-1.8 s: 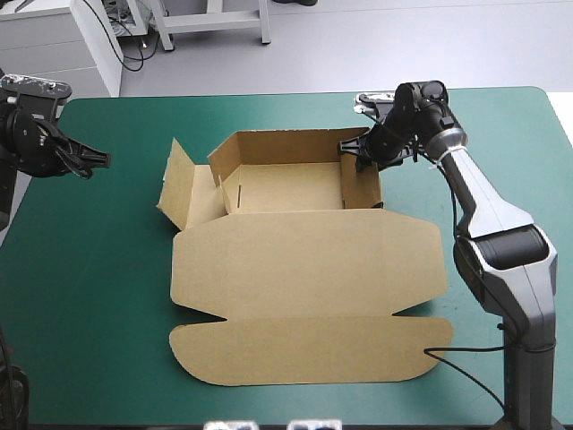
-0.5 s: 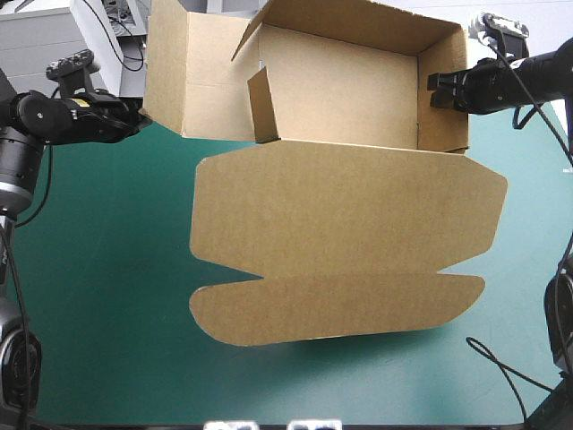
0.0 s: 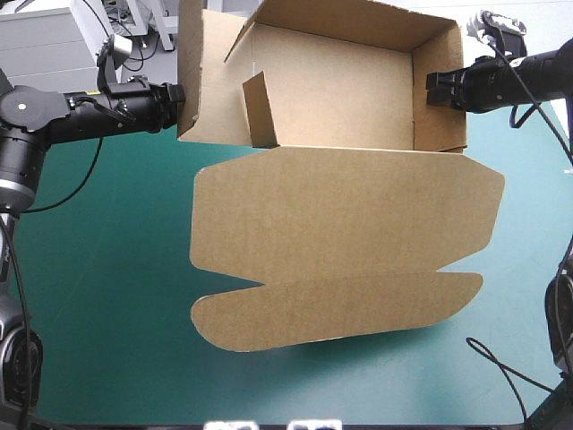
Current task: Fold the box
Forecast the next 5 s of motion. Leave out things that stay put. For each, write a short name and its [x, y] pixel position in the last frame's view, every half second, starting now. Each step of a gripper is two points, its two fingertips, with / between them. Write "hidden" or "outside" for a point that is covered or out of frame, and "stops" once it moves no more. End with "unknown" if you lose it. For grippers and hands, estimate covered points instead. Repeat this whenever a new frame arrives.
brown cardboard box: [333, 170] [318, 191] [293, 213] [281, 220] [270, 227] [241, 231] [240, 237] [282, 262] [285, 293] [295, 301] [296, 305]
left gripper: [199, 105]/[197, 110] [213, 105]/[213, 110] [204, 121]/[204, 127] [202, 130]/[202, 136] [195, 135]/[195, 142] [164, 144]/[163, 150] [149, 157]/[146, 162] [193, 179]/[189, 181] [217, 200]/[212, 200] [226, 212]/[220, 212] [232, 211]/[226, 211]
right gripper: [427, 99]/[435, 101] [394, 106]/[402, 108] [360, 114]/[368, 116] [346, 122]/[354, 124] [333, 127]/[341, 128] [307, 135]/[315, 137] [310, 146]/[318, 147] [346, 170]/[354, 169] [354, 206]/[362, 205] [359, 216]/[370, 214] [348, 220]/[377, 218]

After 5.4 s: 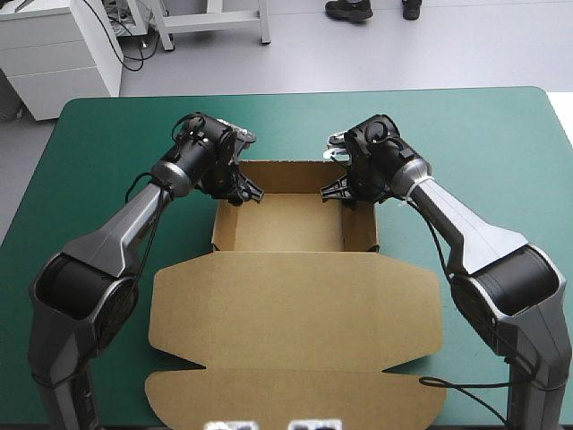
brown cardboard box: [295, 305] [295, 305] [295, 305] [295, 305] [295, 306] [332, 289] [412, 278] [485, 273] [492, 282] stops
left gripper: [239, 202]/[234, 203] [224, 138]/[220, 141] [157, 168]/[152, 171] [139, 271]/[135, 275] [133, 331]/[129, 335] [132, 340]/[128, 343] [133, 338]/[129, 342] [134, 336]/[130, 339] [134, 330]/[131, 334] [122, 331]/[125, 335] [117, 336]/[121, 339]
right gripper: [349, 208]/[377, 205] [353, 165]/[376, 162] [356, 172]/[383, 172] [354, 190]/[381, 188] [358, 205]/[369, 203] [392, 185]/[400, 183] outside outside outside [554, 187]/[563, 193] [493, 287]/[518, 285]

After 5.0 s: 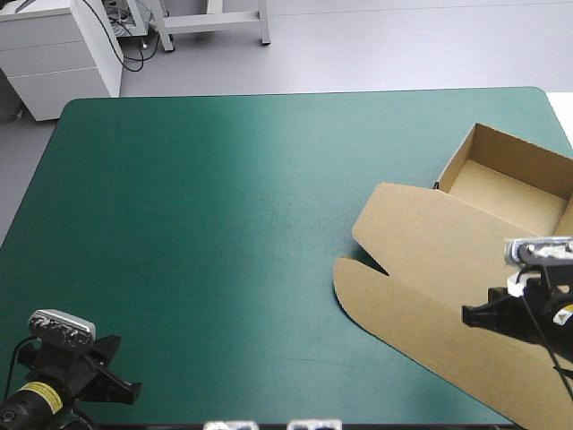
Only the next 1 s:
right gripper: [492, 289]/[517, 287] [488, 334]/[505, 332] [480, 346]/[497, 344]

